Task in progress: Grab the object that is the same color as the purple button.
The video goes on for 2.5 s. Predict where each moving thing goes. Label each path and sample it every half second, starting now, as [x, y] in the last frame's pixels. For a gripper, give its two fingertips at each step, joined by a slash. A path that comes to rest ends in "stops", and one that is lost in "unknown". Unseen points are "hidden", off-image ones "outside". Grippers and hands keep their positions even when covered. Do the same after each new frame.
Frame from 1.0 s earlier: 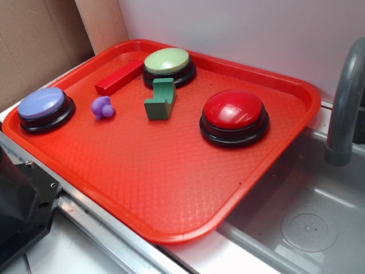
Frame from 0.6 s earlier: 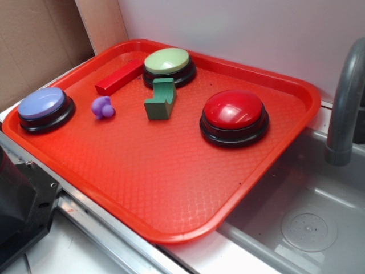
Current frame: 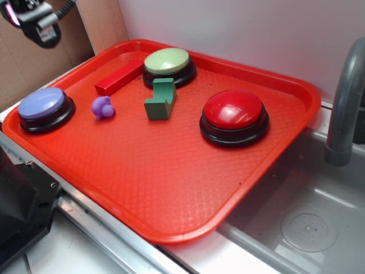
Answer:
small purple rubber duck: [103, 107] [103, 107] [103, 107] [102, 105] [99, 90] [99, 66]
robot's right gripper: [28, 28]/[52, 43] [65, 64]/[89, 80] [88, 92]/[112, 109] [97, 109]/[111, 119] [95, 106]/[108, 114] [97, 69]/[109, 75]

